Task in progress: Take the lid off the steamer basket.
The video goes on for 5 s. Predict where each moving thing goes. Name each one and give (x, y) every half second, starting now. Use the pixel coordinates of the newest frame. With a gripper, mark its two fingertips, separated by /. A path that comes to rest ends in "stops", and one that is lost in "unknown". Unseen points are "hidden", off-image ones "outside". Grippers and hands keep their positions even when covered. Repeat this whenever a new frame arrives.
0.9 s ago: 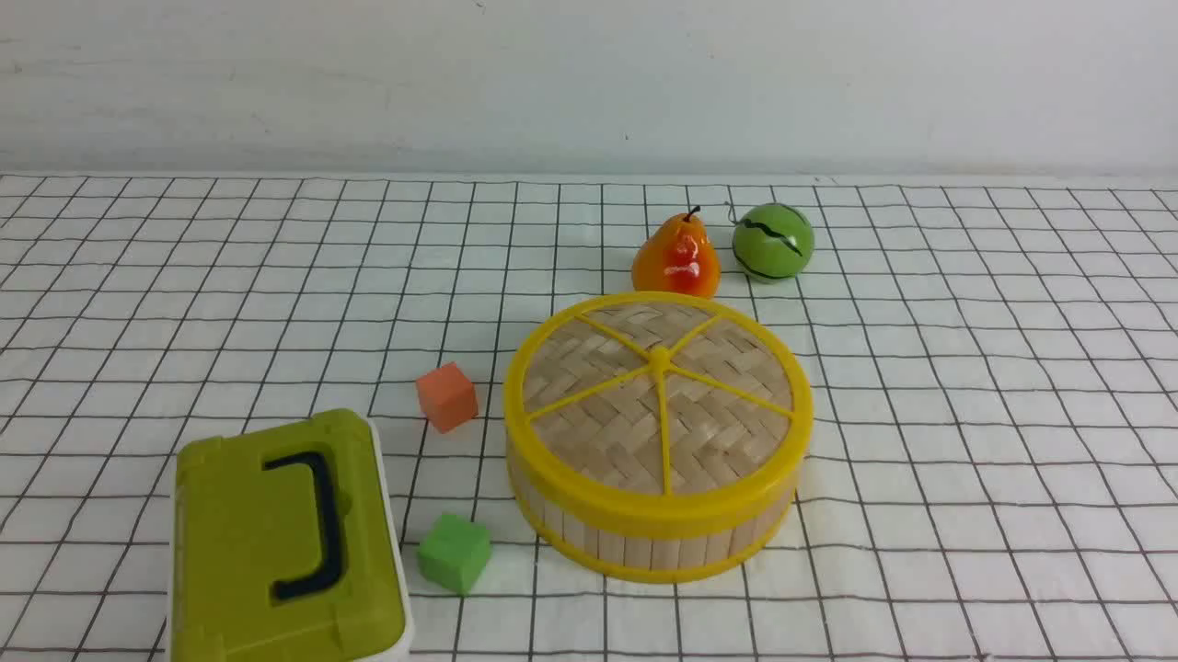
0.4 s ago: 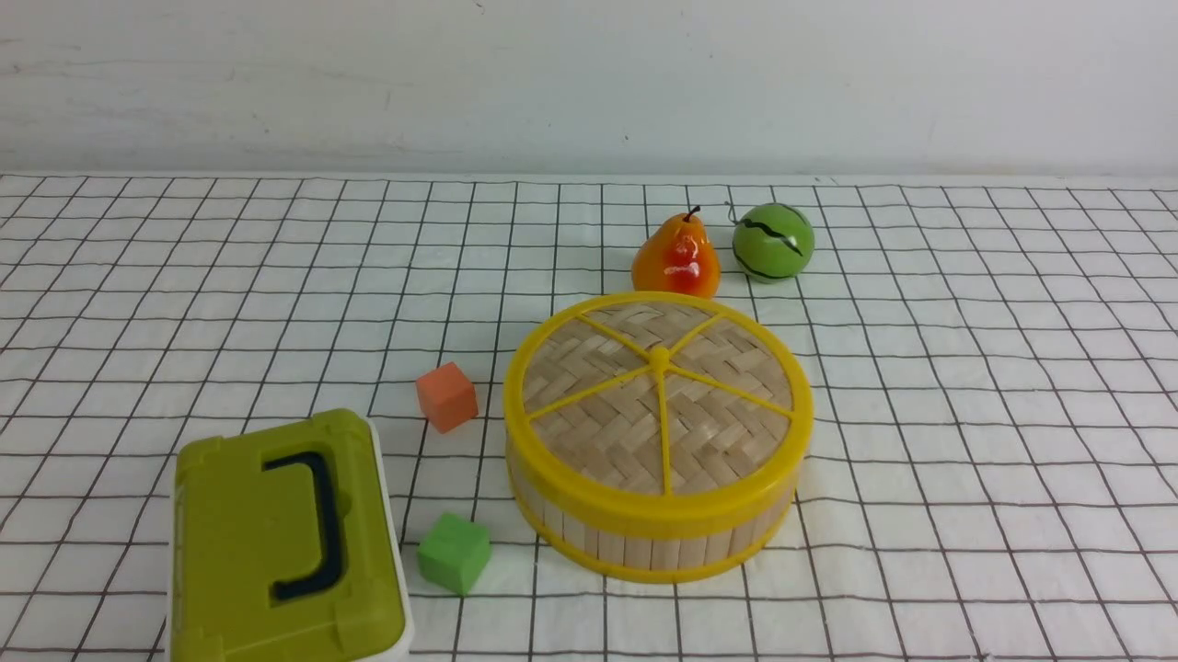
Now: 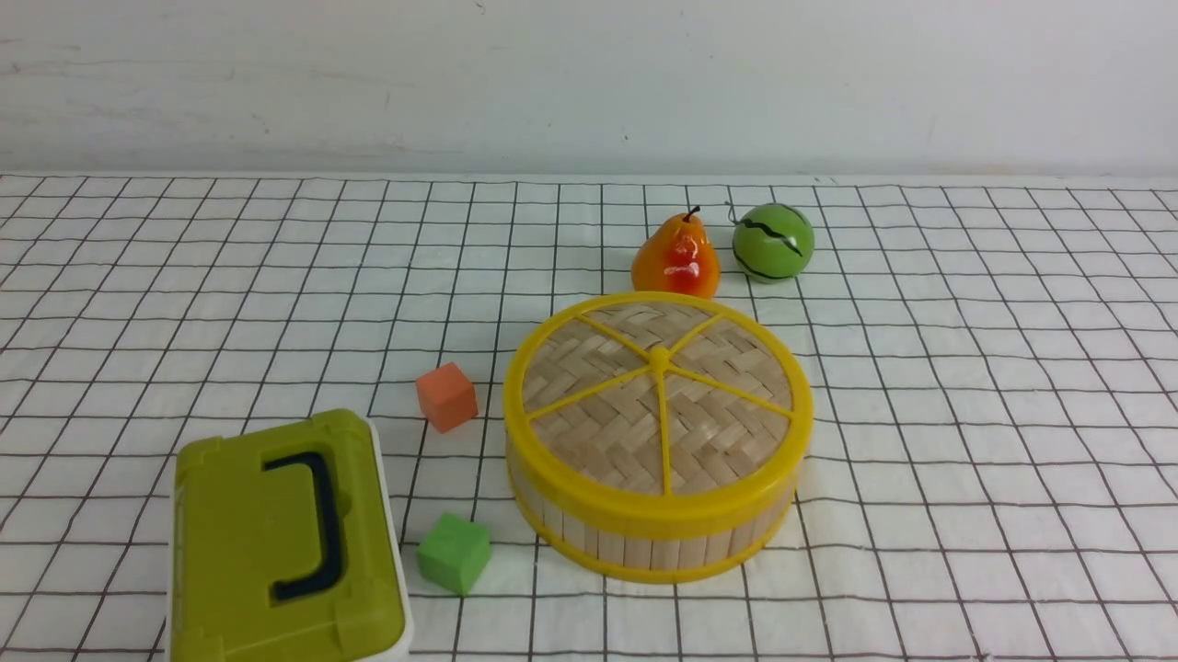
woven bamboo steamer lid with yellow rim: (659, 410) (659, 410) (659, 410) (659, 410) (659, 410) (659, 410) (659, 410) (659, 410) (659, 410) (674, 345) (847, 368)
robot's right gripper: outside outside outside outside outside (1083, 393)/(1085, 392) (799, 321)/(809, 316) (643, 326)/(694, 304) (615, 342)/(657, 325) (631, 316)/(645, 310) (906, 125)/(925, 119)

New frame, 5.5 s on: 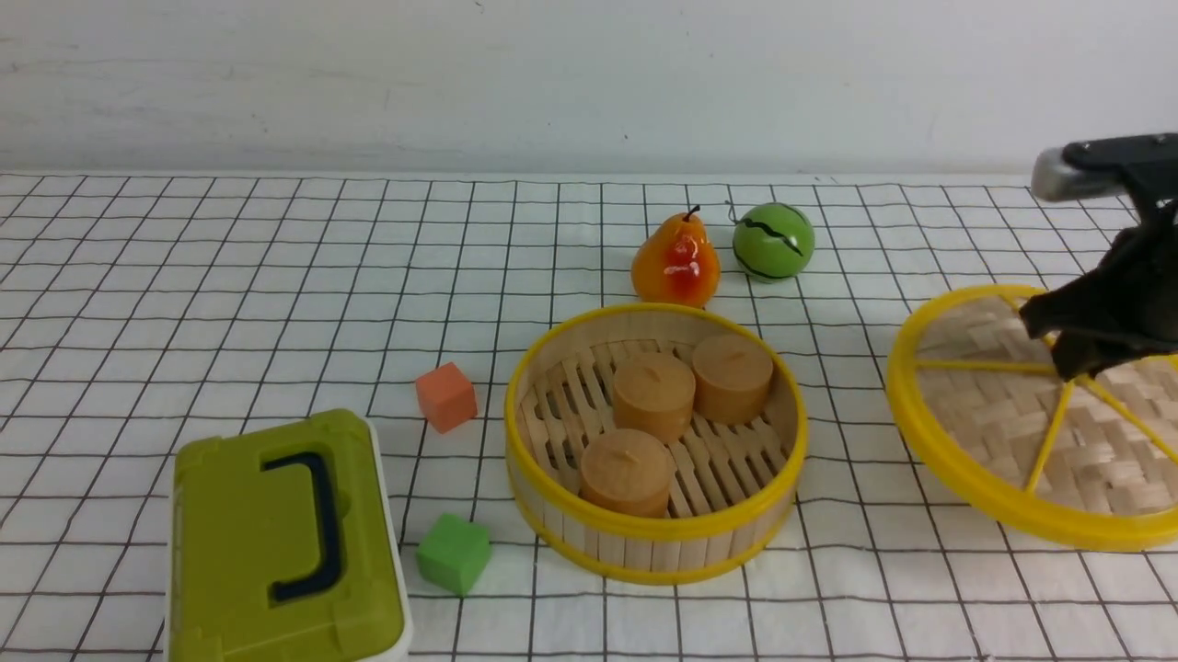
woven bamboo steamer lid with yellow rim: (1058, 416) (985, 451) stops
robot's right gripper: (1042, 334)/(1060, 335) (965, 384)/(982, 383) (1020, 253)/(1061, 257) outside outside outside outside outside stops

